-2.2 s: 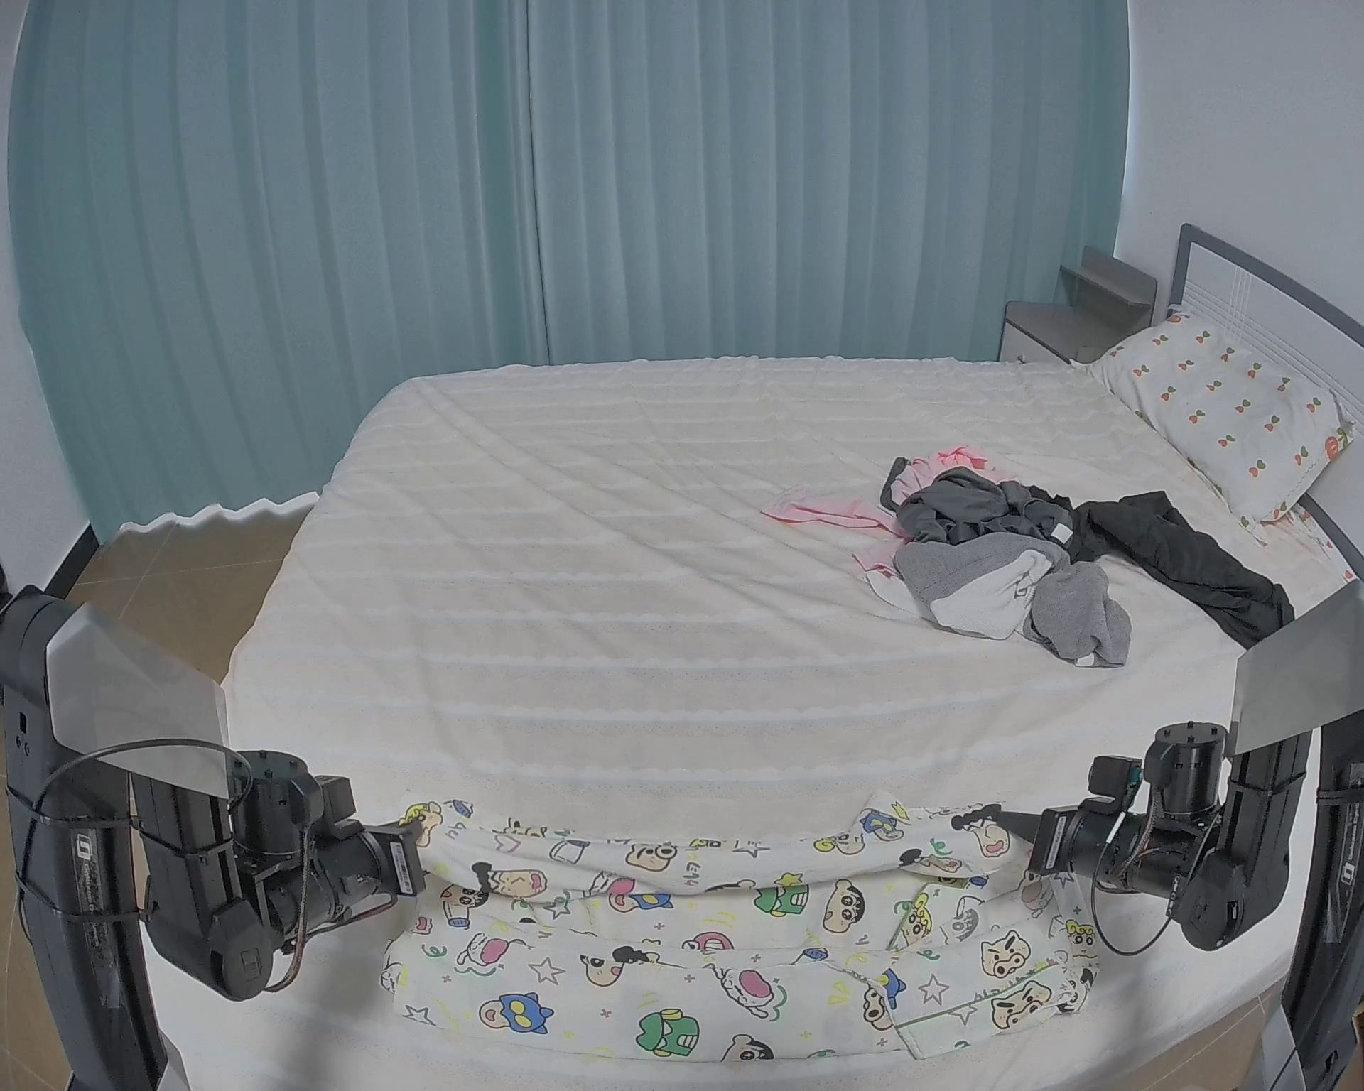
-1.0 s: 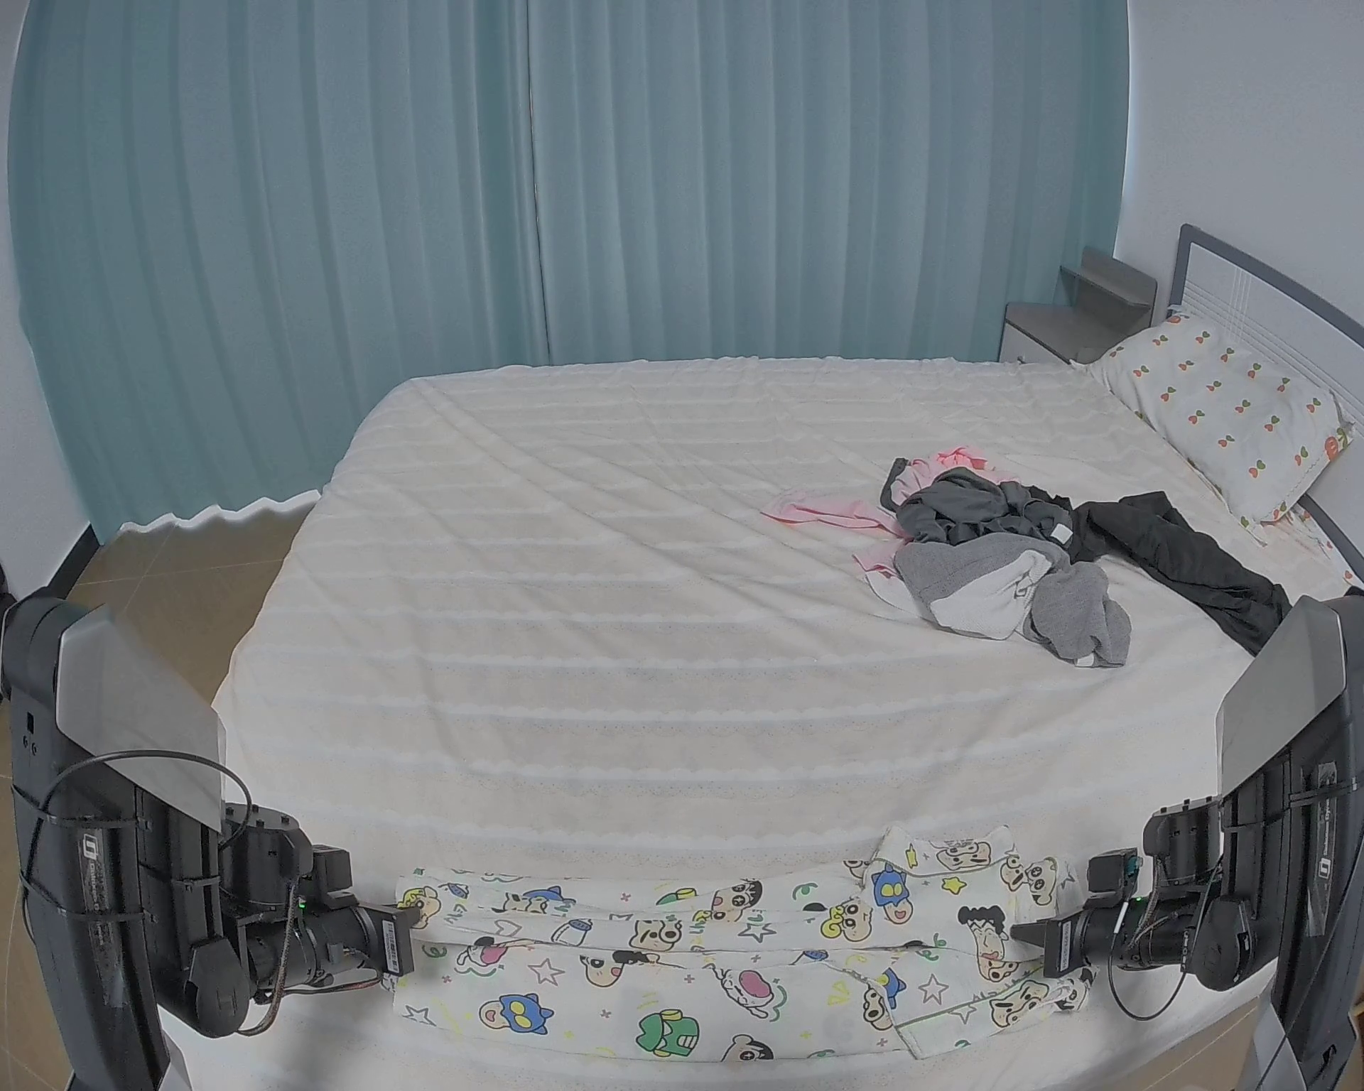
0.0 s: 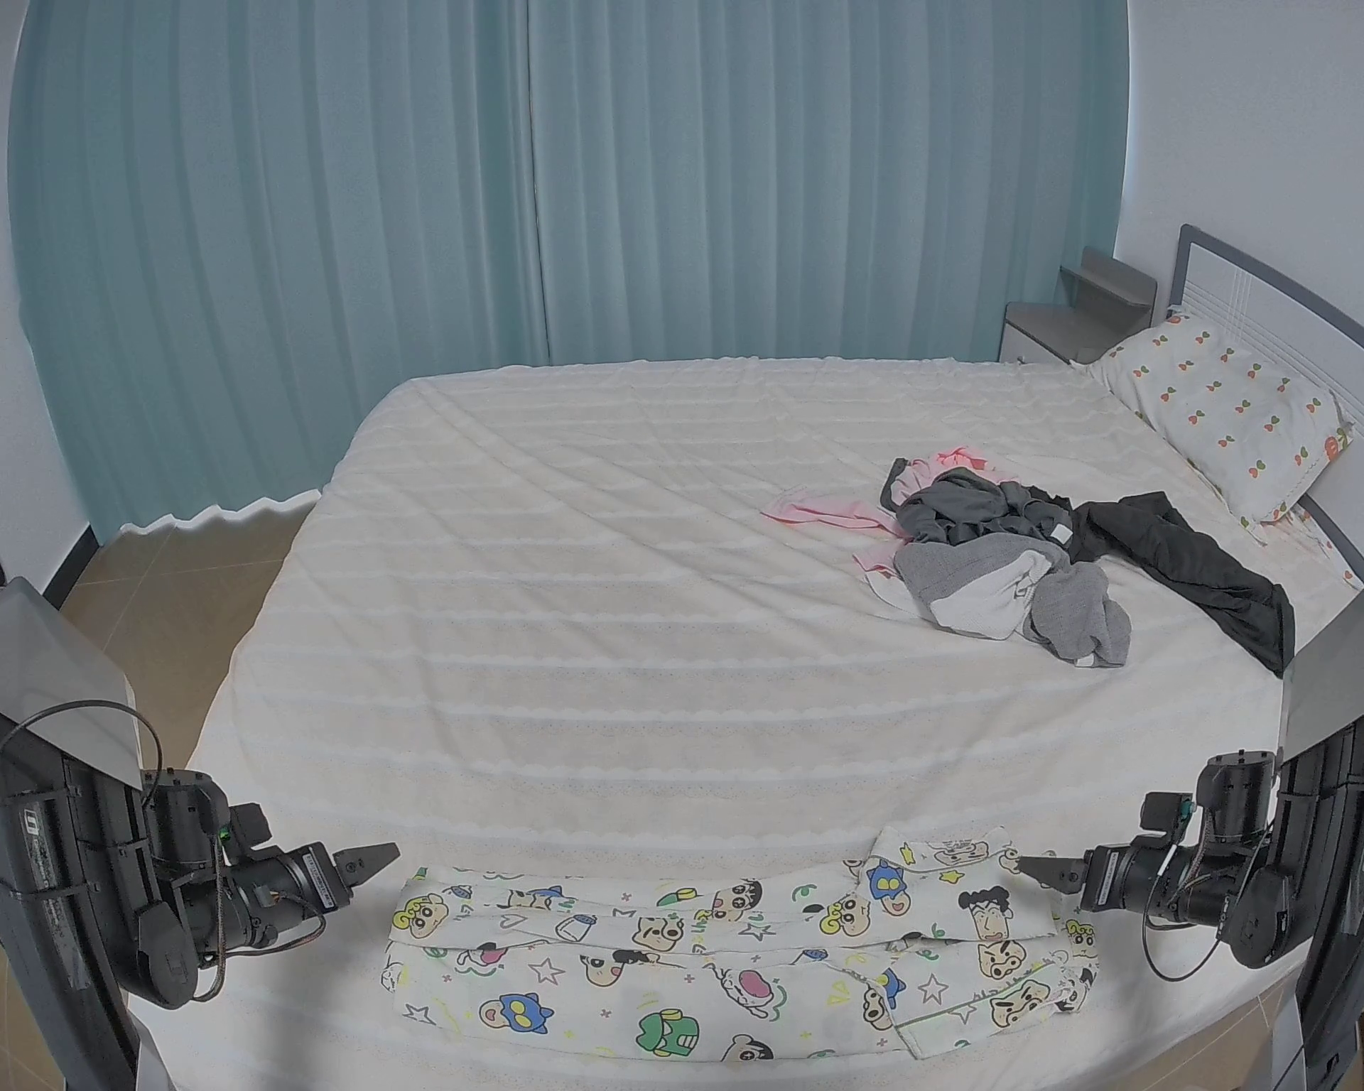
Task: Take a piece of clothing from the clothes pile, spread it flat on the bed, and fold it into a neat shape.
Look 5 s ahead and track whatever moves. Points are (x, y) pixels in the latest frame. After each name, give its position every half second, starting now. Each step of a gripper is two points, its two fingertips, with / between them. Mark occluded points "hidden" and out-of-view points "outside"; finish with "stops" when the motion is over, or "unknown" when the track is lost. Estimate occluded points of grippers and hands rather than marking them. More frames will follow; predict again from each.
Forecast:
white cartoon-print shirt: (746, 959) (746, 959) (746, 959) (743, 955) (734, 946) (726, 937) (725, 937) (729, 942) (742, 950) stops
robot's left gripper: (326, 874)/(393, 849) (400, 878)/(466, 852) (405, 895)/(478, 880) (418, 877)/(421, 877) (424, 815)/(427, 814) (441, 752)/(444, 752) (442, 744)/(445, 743) (423, 795)/(427, 794) (413, 872)/(417, 872) (418, 920)/(429, 922) (356, 905)/(420, 875)
robot's right gripper: (1024, 858)/(1086, 856) (997, 854)/(1057, 862) (993, 863)/(1053, 870) stops

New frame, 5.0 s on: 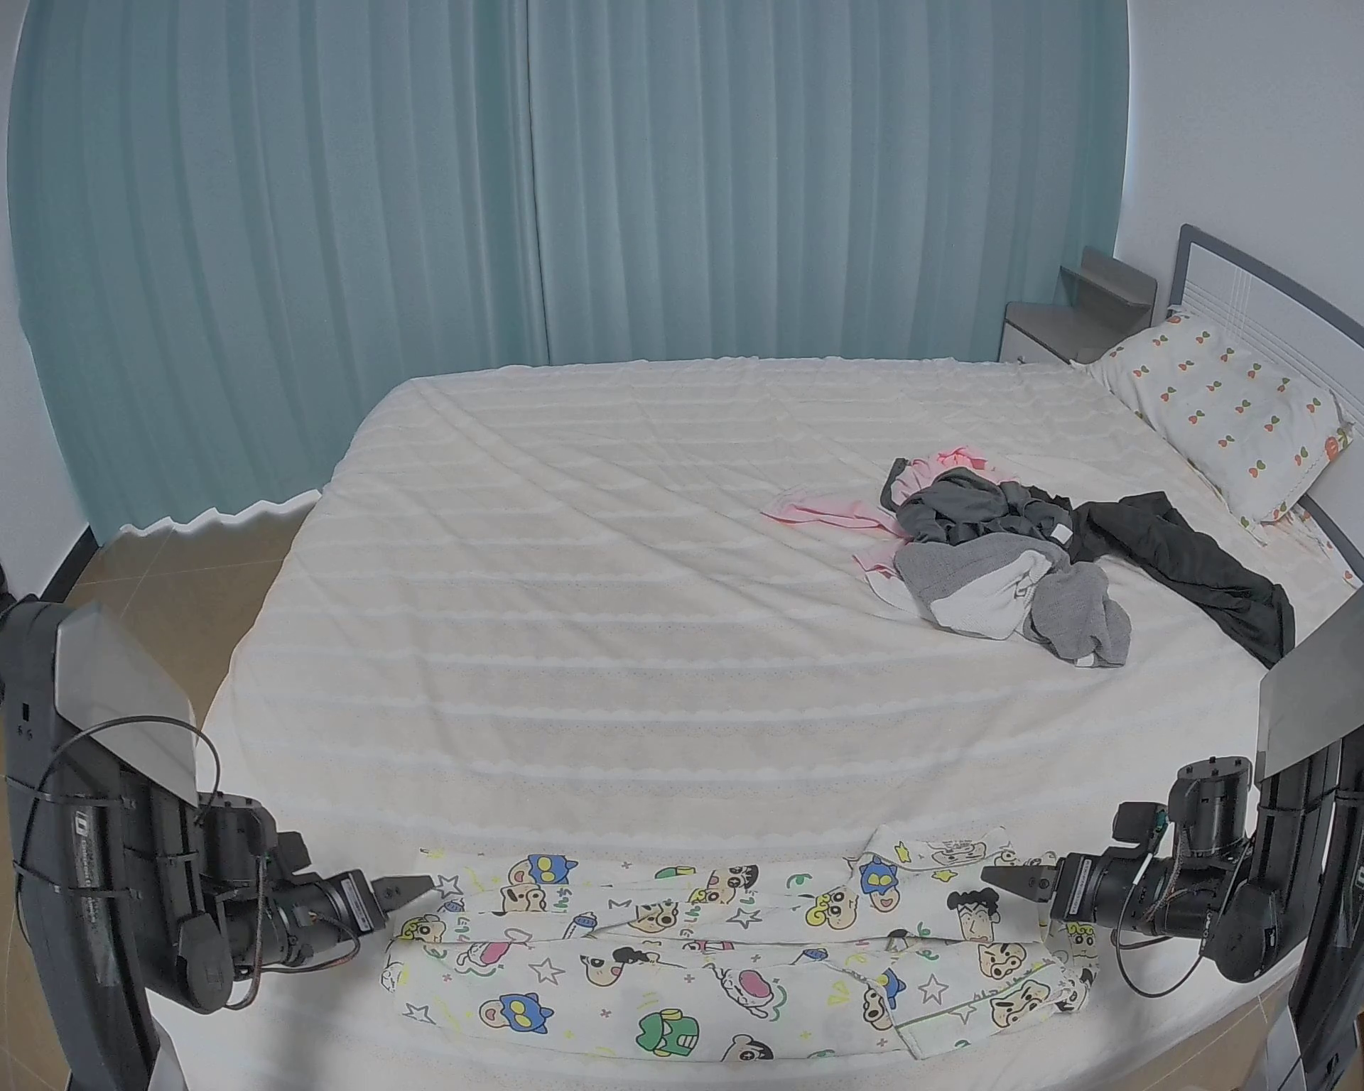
robot's left gripper: (356, 905)/(420, 875) (350, 872)/(374, 800) (354, 879)/(385, 817) (356, 883)/(389, 822) (359, 885)/(393, 826) (359, 885)/(393, 827) (359, 887)/(395, 830) (359, 888)/(397, 831) (363, 892)/(402, 835) stops
robot's right gripper: (988, 868)/(1049, 875) (983, 856)/(1045, 870) (951, 880)/(1017, 892) (975, 847)/(1040, 863) (960, 849)/(1021, 863) (988, 858)/(990, 859) (991, 814)/(993, 816) (982, 780)/(1043, 810) (892, 834)/(961, 858) (915, 868)/(984, 893) (939, 880)/(1011, 900)

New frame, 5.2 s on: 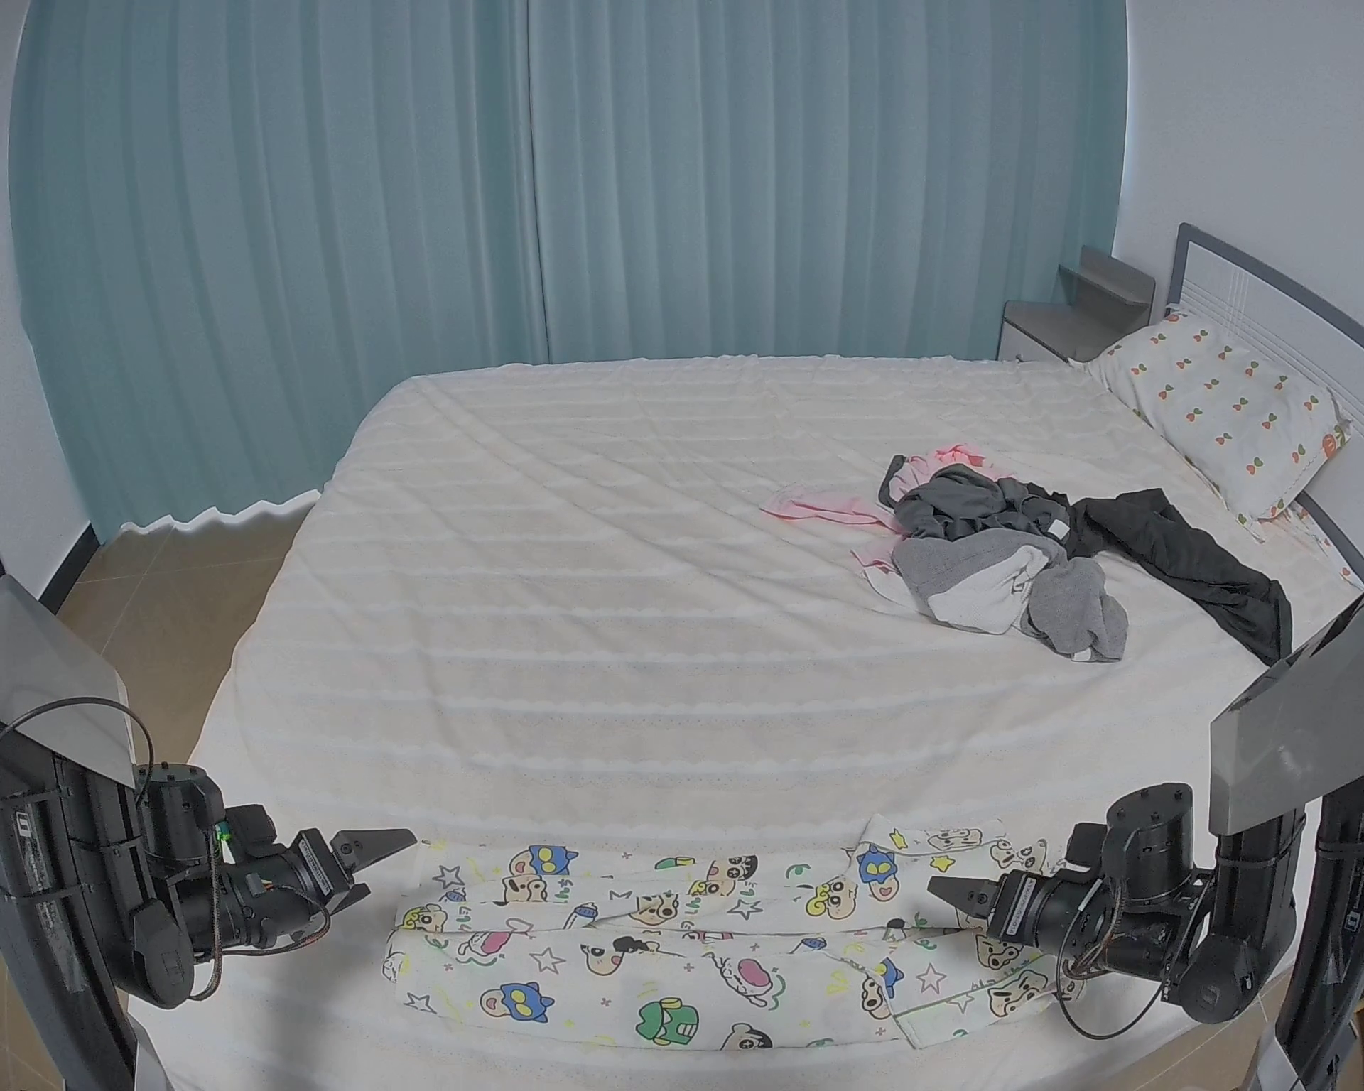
white cartoon-print shirt: (742, 942) (739, 906) (737, 884) stops
robot's right gripper: (935, 880)/(1009, 897) (927, 906)/(1004, 919) (913, 927)/(991, 943) (866, 951)/(952, 955) (871, 979)/(958, 983) (866, 964)/(948, 977) (902, 963)/(908, 965) (885, 963)/(889, 964) (854, 967)/(936, 979) (868, 935)/(949, 951) (866, 972)/(954, 977)

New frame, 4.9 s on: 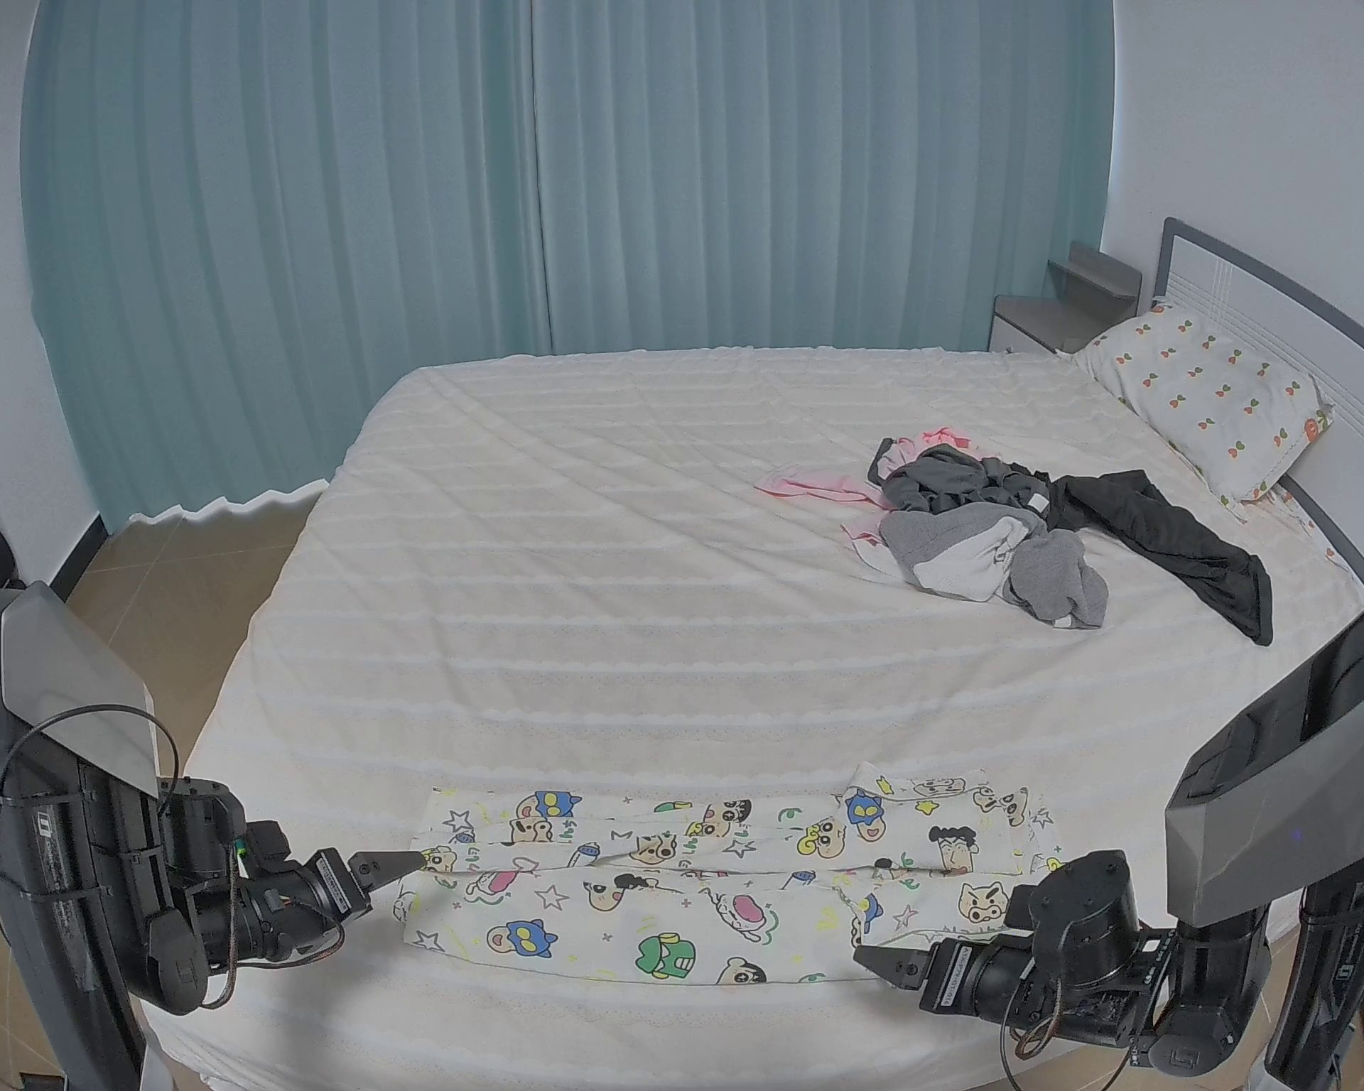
white cartoon-print shirt: (737, 884) (737, 886) (737, 888) (737, 889) (737, 889) (737, 889) (737, 907) (738, 917) (739, 924) stops
robot's left gripper: (368, 906)/(421, 862) (368, 907)/(421, 863) (368, 907)/(421, 863) (369, 905)/(424, 861) (371, 895)/(431, 851) (365, 883)/(424, 839) (364, 880)/(423, 837) (365, 882)/(424, 838) (364, 883)/(426, 843) (354, 864)/(432, 869) (404, 880)/(484, 888)
robot's right gripper: (863, 955)/(948, 966) (859, 967)/(948, 969) (909, 941)/(991, 953) (930, 908)/(1009, 925) (929, 902)/(1007, 920) (925, 906)/(1004, 922) (924, 908)/(1003, 924) (923, 910)/(1003, 926) (921, 913)/(1000, 928) (920, 916)/(1000, 932) (919, 931)/(1000, 944)

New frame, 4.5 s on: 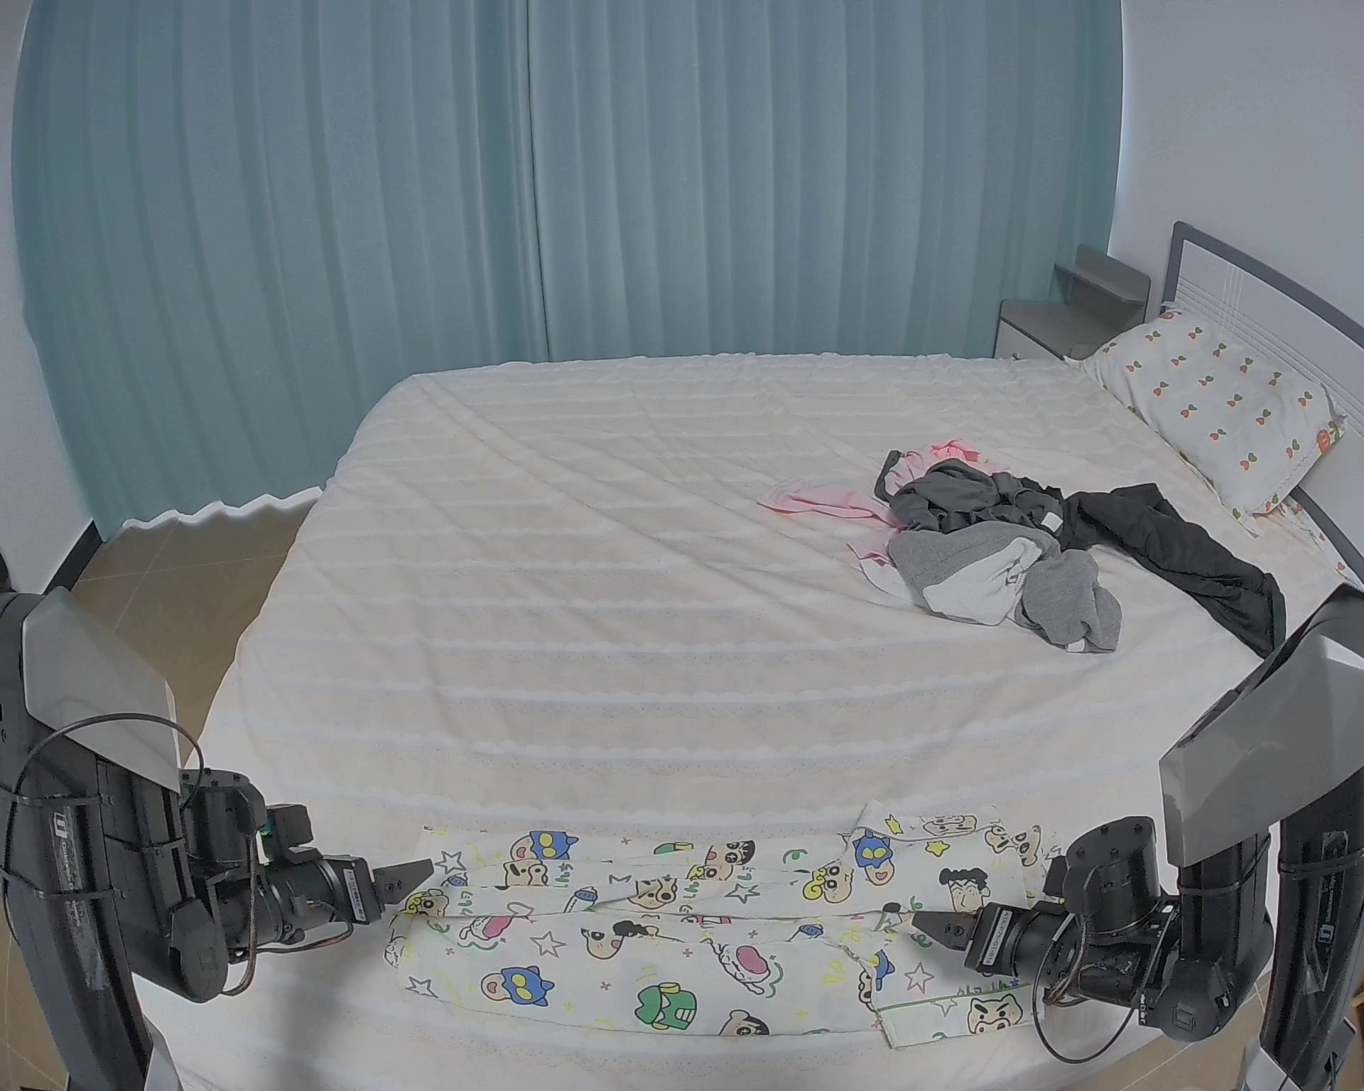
robot's left gripper: (354, 864)/(432, 869) (404, 880)/(484, 888) (439, 898)/(445, 899) (428, 894)/(432, 895) (388, 881)/(392, 882) (389, 885)/(442, 895) (389, 900)/(472, 921) (440, 907)/(445, 908) (398, 882)/(403, 882) (396, 890)/(417, 893) (367, 880)/(456, 894)
robot's right gripper: (920, 916)/(1000, 932) (919, 931)/(1000, 944) (919, 934)/(1000, 948) (922, 930)/(1002, 945) (924, 912)/(1000, 932) (923, 911)/(999, 931) (923, 911)/(999, 931) (924, 908)/(1000, 928) (944, 870)/(1016, 897) (975, 838)/(1046, 864) (978, 834)/(1049, 861)

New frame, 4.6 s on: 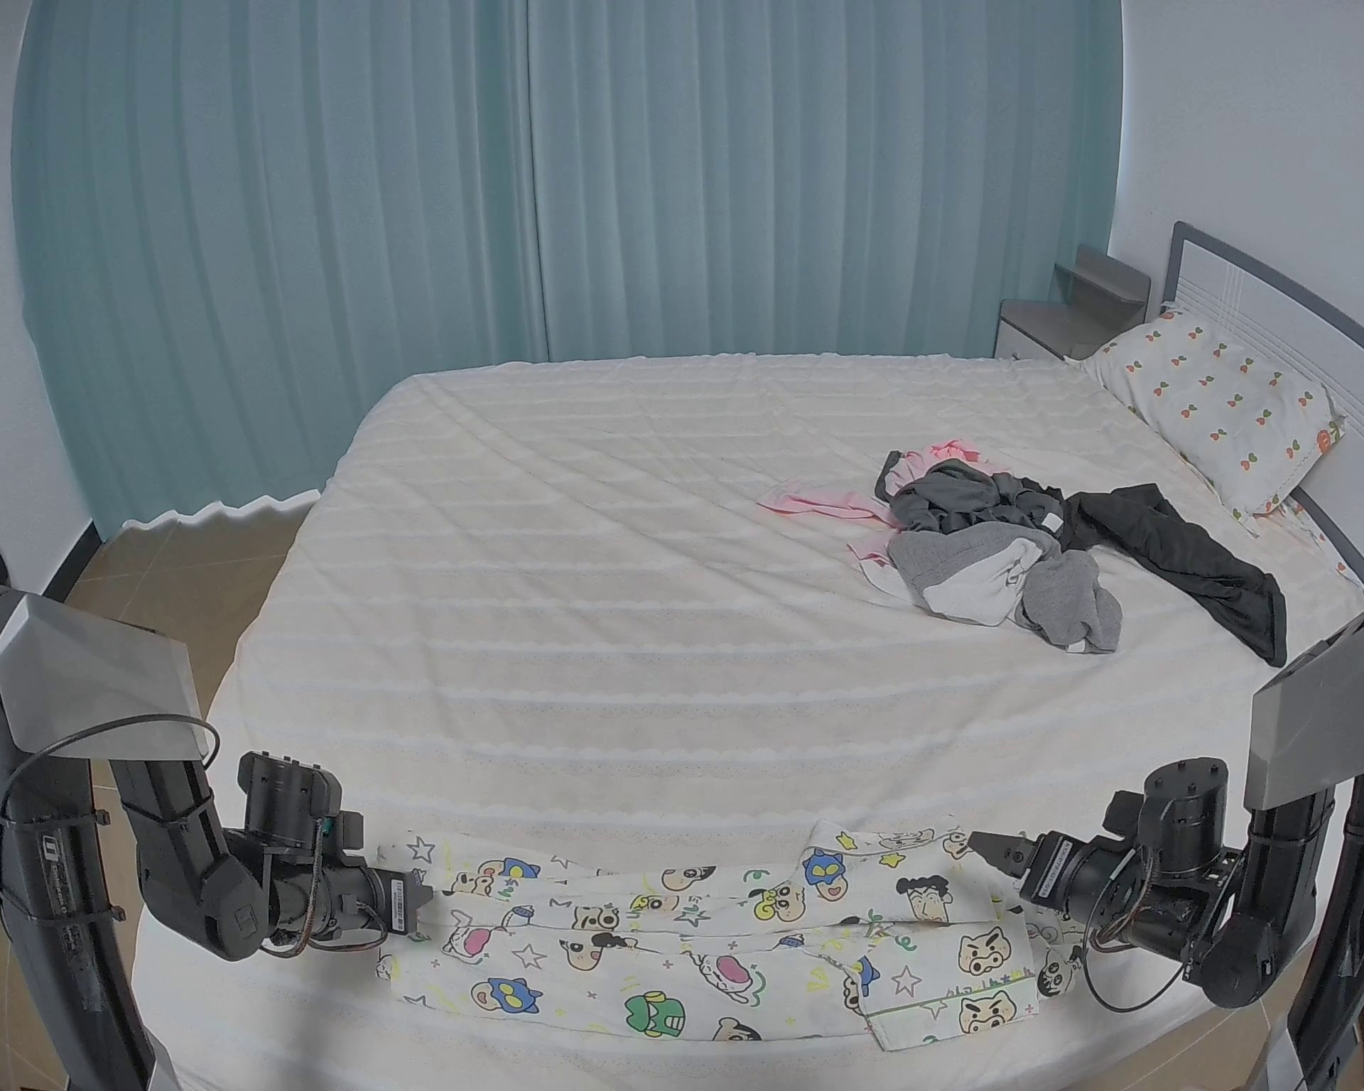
white cartoon-print shirt: (725, 946) (725, 946) (725, 946) (720, 945) (684, 936) (612, 919) (593, 912) (574, 905) (575, 903) (603, 912) (597, 910)
robot's left gripper: (379, 888)/(434, 896) (364, 879)/(453, 892) (407, 904)/(471, 916) (427, 905)/(432, 906) (353, 859)/(358, 860) (255, 801)/(259, 801) (168, 735)/(173, 735) (302, 747)/(307, 748) (553, 812)/(560, 813) (593, 855)/(711, 863) (516, 823)/(639, 806)
robot's right gripper: (977, 836)/(1048, 862) (978, 835)/(1048, 861) (975, 838)/(1045, 864) (978, 834)/(1048, 861) (989, 811)/(1057, 840) (991, 810)/(1058, 839) (991, 811)/(1058, 841) (990, 813)/(1057, 842) (989, 815)/(1056, 845) (986, 823)/(1053, 852) (978, 829)/(1046, 857)

